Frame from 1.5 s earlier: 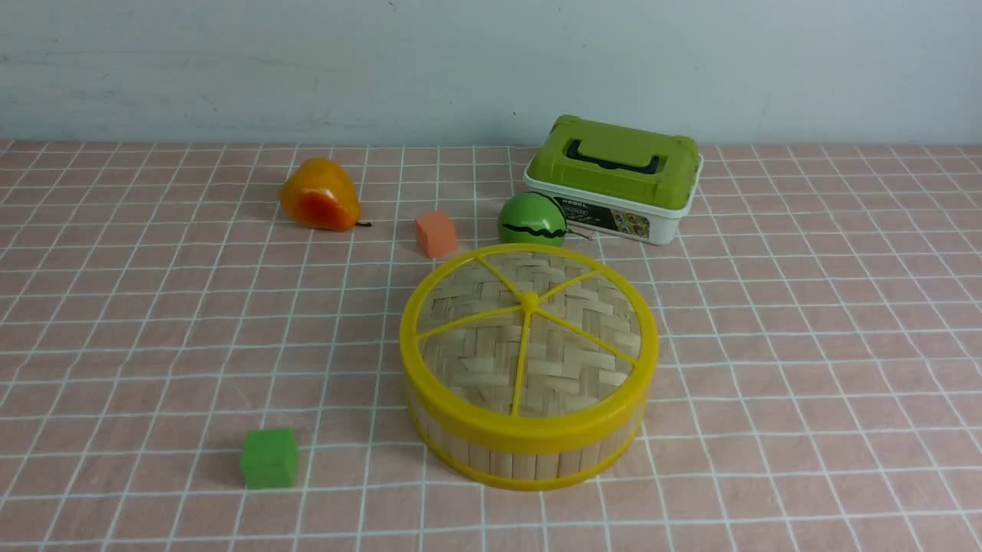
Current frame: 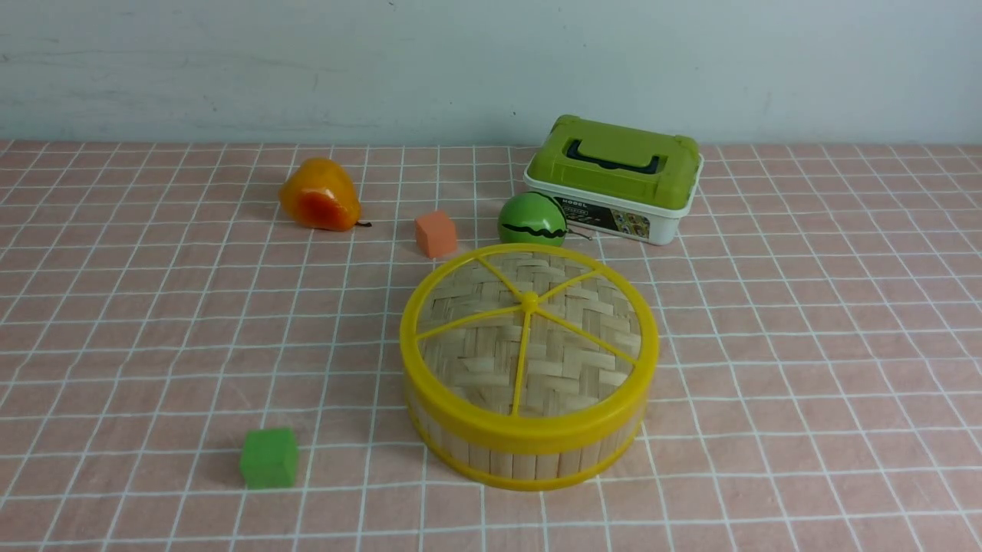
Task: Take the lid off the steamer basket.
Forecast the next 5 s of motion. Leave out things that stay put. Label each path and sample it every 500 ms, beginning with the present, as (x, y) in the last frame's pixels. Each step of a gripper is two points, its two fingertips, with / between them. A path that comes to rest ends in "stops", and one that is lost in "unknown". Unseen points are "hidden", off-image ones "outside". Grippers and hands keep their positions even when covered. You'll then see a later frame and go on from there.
yellow-rimmed woven steamer lid: (529, 339) (529, 339) (529, 339) (529, 339) (529, 339) (529, 339) (530, 335) (534, 314) (734, 223) (764, 312) (789, 383)
robot's right gripper: outside outside outside outside (899, 322)/(901, 321) (573, 262)/(607, 239) (510, 315)/(546, 288) (524, 274)/(533, 268) (819, 223)/(831, 219) (794, 316)/(805, 313) (797, 264)/(852, 254)

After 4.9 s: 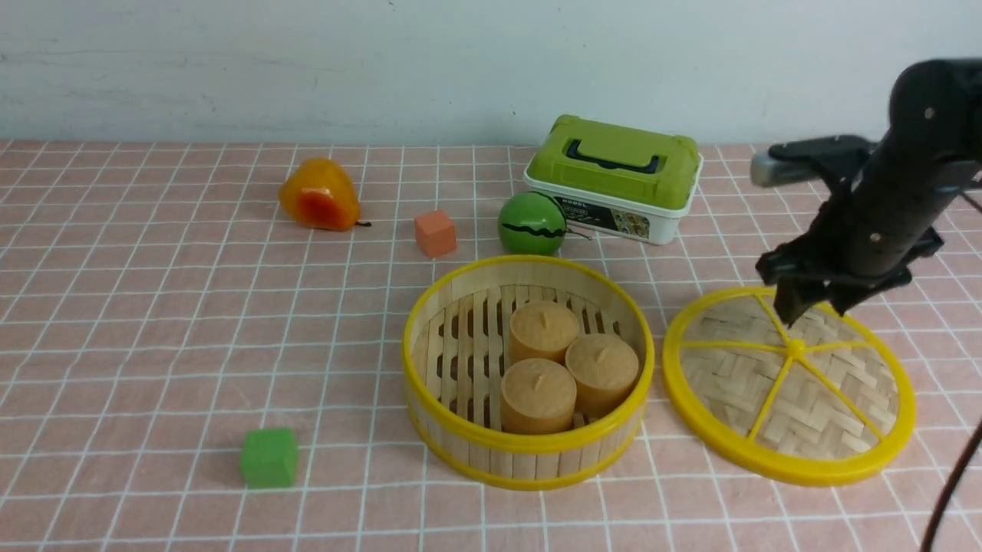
robot's right gripper: (781, 313)/(826, 305) (933, 263)/(957, 257) outside outside outside outside outside stops

